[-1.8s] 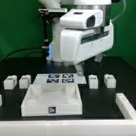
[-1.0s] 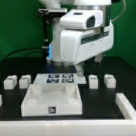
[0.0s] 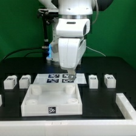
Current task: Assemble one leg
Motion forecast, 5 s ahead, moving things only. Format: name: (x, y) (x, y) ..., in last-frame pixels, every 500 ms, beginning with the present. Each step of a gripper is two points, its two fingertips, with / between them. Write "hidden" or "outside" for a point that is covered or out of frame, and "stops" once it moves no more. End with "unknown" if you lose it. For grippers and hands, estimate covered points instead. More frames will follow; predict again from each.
white square tabletop: (52, 100) (52, 100) (52, 100) (52, 100) (52, 100) (55, 100) (57, 100) (73, 103) (84, 105) (90, 107) (91, 108)
robot gripper: (72, 80)/(75, 70) (67, 80)/(67, 71) (60, 81)/(60, 72) (55, 88)/(56, 79) (54, 93)/(55, 83) (54, 91)/(55, 87) (57, 91)/(57, 88) (73, 93)/(73, 90) (82, 95)/(81, 92) (86, 97)/(86, 94) (88, 100)/(86, 91)

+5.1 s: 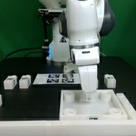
robot gripper: (88, 101)/(85, 91) (90, 96)/(88, 86) (85, 85)/(85, 76) (80, 82)/(91, 74) (82, 80)/(104, 74) (96, 79)/(121, 76) (98, 78)/(122, 76) (101, 75)/(125, 74) (99, 80)/(123, 78) (98, 81)/(122, 80) (105, 81)/(115, 80)

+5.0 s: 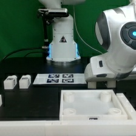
white table leg: (110, 81) (109, 67) (108, 64) (107, 63) (108, 65) (113, 66) (123, 66) (119, 73) (116, 80) (119, 88) (120, 93)
robot gripper: (105, 81)/(115, 80) (104, 68)/(114, 67) (103, 66)/(114, 64) (102, 65)/(114, 63) (102, 64)/(115, 62) (108, 65)/(120, 62) (117, 65)/(130, 62) (112, 71)/(127, 68) (108, 78)/(124, 74) (111, 85)/(128, 81) (112, 89)/(128, 86)

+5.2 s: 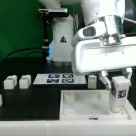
white square tabletop: (91, 108) (92, 108) (92, 108) (92, 108) (92, 108) (92, 108) (92, 108) (92, 108) (93, 108) stops
white table leg: (119, 94) (119, 96) (118, 98) (117, 98) (115, 98) (114, 98) (115, 98) (115, 98) (116, 98) (116, 98) (118, 99)
robot gripper: (111, 90)/(128, 86) (110, 93)/(128, 89) (109, 96)/(128, 92) (106, 97)/(127, 93) (102, 97)/(127, 93) (99, 98)/(126, 93) (104, 96)/(127, 91) (108, 95)/(129, 89) (107, 94)/(128, 92) (106, 93)/(127, 94) (109, 91)/(122, 96)

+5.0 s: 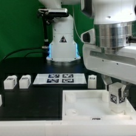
robot gripper: (109, 91)/(122, 96) (106, 90)/(127, 99) (103, 93)/(135, 95) (105, 96)/(135, 91) (110, 95)/(131, 92) (109, 94)/(128, 94) (109, 92)/(124, 97) (110, 92)/(126, 97) (106, 93)/(133, 97) (106, 96)/(135, 94) (108, 97)/(134, 93)

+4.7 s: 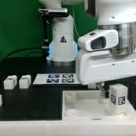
robot gripper: (106, 98)/(135, 93) (109, 97)/(132, 93) (110, 96)/(128, 95) (109, 94)/(124, 99) (110, 92)/(124, 101) (106, 93)/(131, 99) (102, 95)/(135, 93) (103, 96)/(134, 92) (106, 94)/(130, 94) (109, 92)/(126, 97) (111, 90)/(127, 99)

